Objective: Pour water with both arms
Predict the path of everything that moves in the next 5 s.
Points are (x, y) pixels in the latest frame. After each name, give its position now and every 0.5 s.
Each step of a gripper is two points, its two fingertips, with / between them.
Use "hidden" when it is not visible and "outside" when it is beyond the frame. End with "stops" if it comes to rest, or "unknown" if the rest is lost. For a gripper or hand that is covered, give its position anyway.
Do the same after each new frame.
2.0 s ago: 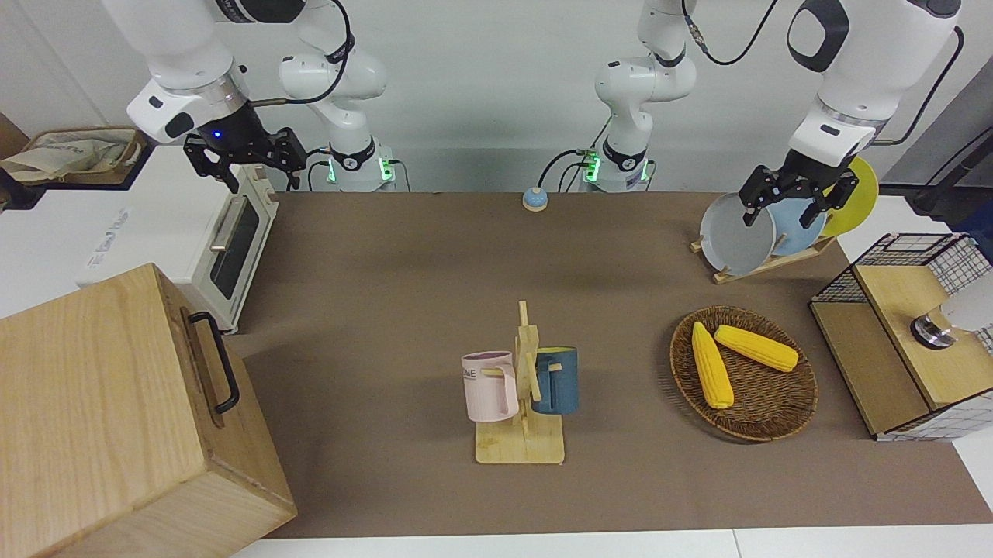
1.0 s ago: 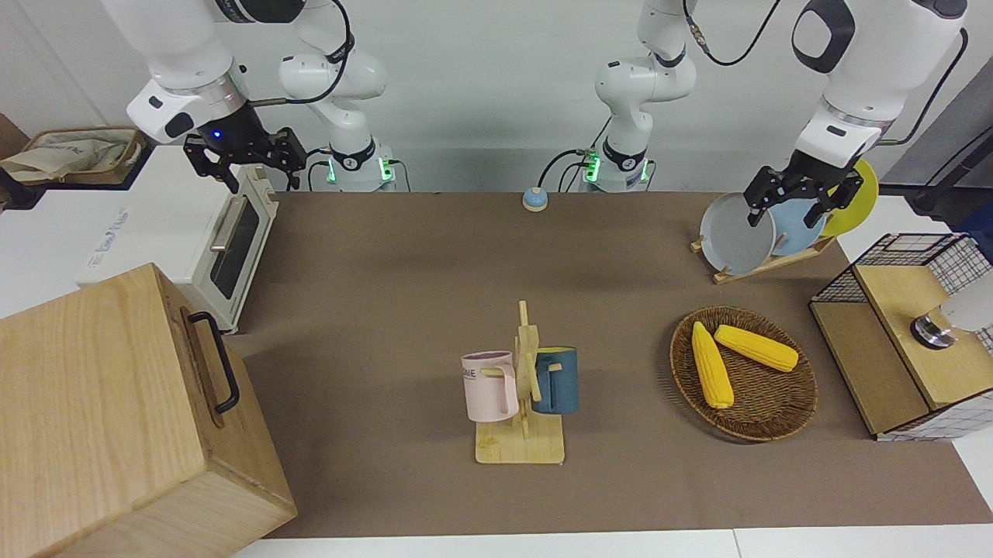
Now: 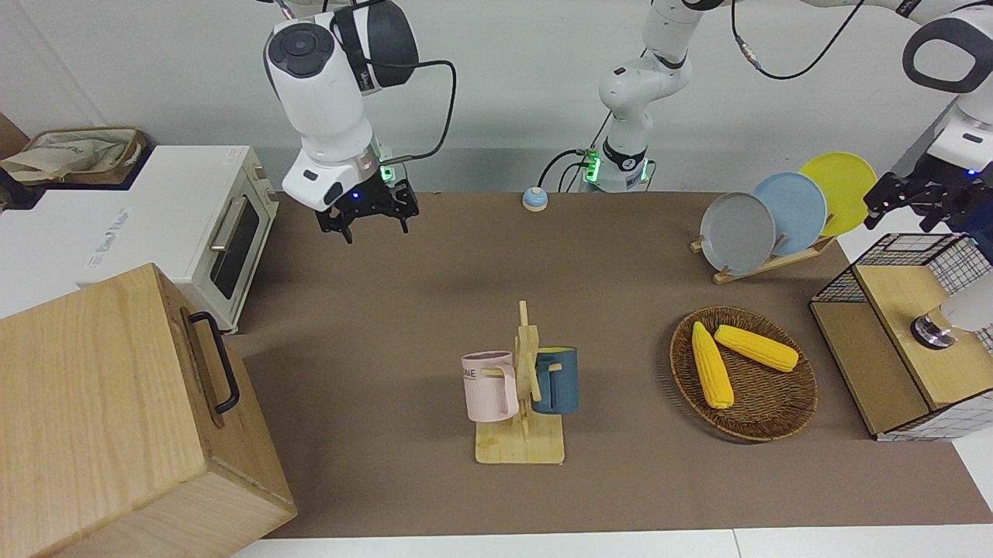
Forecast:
pink mug: (490, 386) (490, 386) (490, 386) (490, 386) (490, 386) (489, 386) (489, 386) (482, 380) (449, 363) (406, 349) (374, 312)
white bottle with metal base: (960, 310) (960, 310) (960, 310) (960, 310) (960, 310) (960, 310) (960, 313) (961, 313) (964, 305) (963, 273) (950, 222)
left gripper: (349, 243)/(407, 233) (396, 294)/(451, 280) (418, 334)/(472, 318) (422, 363)/(478, 345) (427, 374)/(474, 354) (444, 382)/(469, 362) (455, 380)/(463, 368) (449, 372)/(455, 363) (417, 355)/(423, 344) (376, 342)/(382, 331) (344, 305)/(352, 296)
right gripper: (869, 228)/(926, 229) (913, 235)/(967, 239) (945, 272)/(988, 263) (946, 298)/(983, 283) (946, 309)/(978, 290) (949, 316)/(973, 296) (954, 320)/(966, 301) (957, 320)/(967, 301) (970, 308)/(979, 290) (975, 276)/(983, 259) (948, 228)/(957, 212)

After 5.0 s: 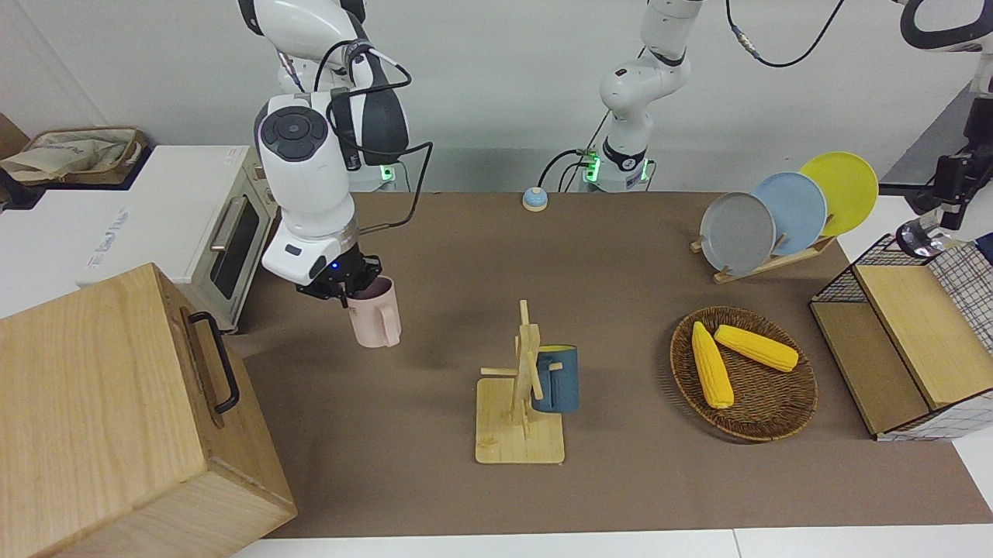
pink mug: (374, 312) (453, 276) (521, 252) (559, 262) (582, 273) (588, 281) stops
white bottle with metal base: (950, 222) (882, 210) (817, 201) (761, 200) (724, 201) (706, 203) (697, 204) (670, 201) (636, 193) (608, 193) (596, 210)
left gripper: (344, 305)/(352, 296) (434, 267)/(441, 259) (510, 241)/(516, 235) (551, 251)/(556, 245) (575, 261)/(580, 255) (571, 262)/(584, 258) (539, 242)/(578, 245) (482, 221)/(533, 226) (388, 216)/(445, 219) (295, 212)/(356, 211) (234, 203)/(296, 201)
right gripper: (948, 228)/(957, 212) (865, 222)/(885, 209) (789, 217)/(818, 206) (736, 215)/(766, 206) (700, 215)/(731, 208) (683, 215)/(715, 209) (674, 215)/(706, 209) (647, 210)/(679, 206) (615, 201)/(646, 197) (589, 199)/(620, 197) (577, 212)/(611, 212)

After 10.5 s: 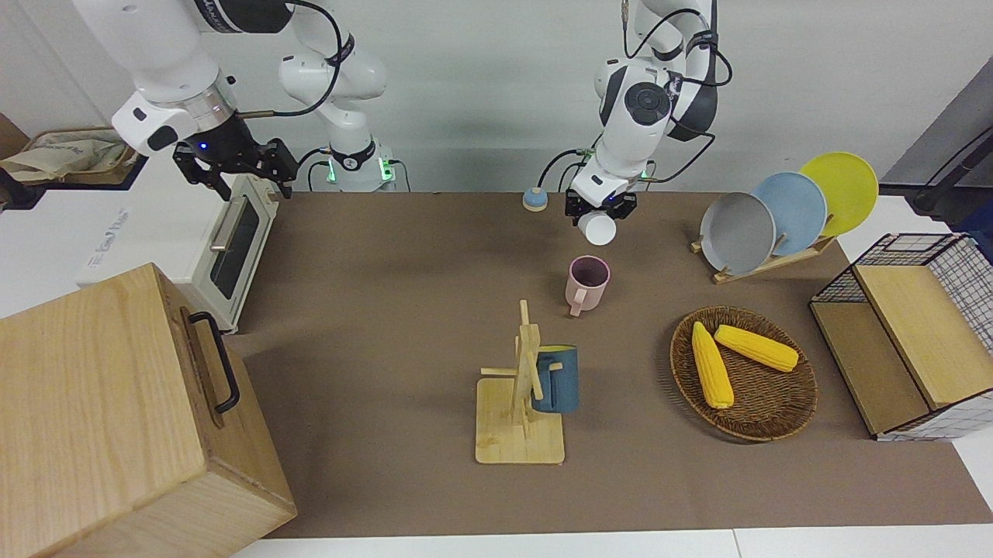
white bottle with metal base: (596, 223) (592, 223) (608, 228) (687, 227) (780, 225) (895, 222) (948, 228) (952, 233) (968, 285) (966, 303) (964, 306)
right gripper: (576, 222)/(611, 222) (572, 225)/(608, 225) (588, 231)/(622, 229) (664, 236)/(696, 230) (754, 239)/(784, 229) (867, 239)/(894, 226) (928, 243)/(950, 228) (936, 247)/(957, 232) (983, 279)/(991, 265) (975, 301)/(986, 286) (966, 309)/(979, 292)

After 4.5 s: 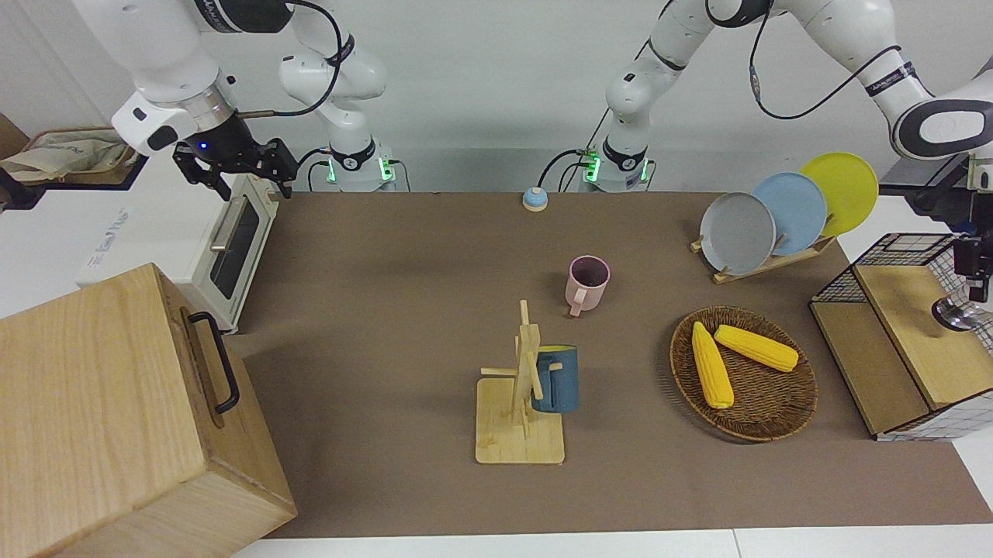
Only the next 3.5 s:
right gripper: (976, 301)/(987, 285) (967, 308)/(979, 292) (960, 314)/(975, 294) (964, 308)/(983, 289) (965, 294)/(990, 277) (962, 283)/(991, 268) (940, 251)/(984, 247) (878, 229)/(930, 225)

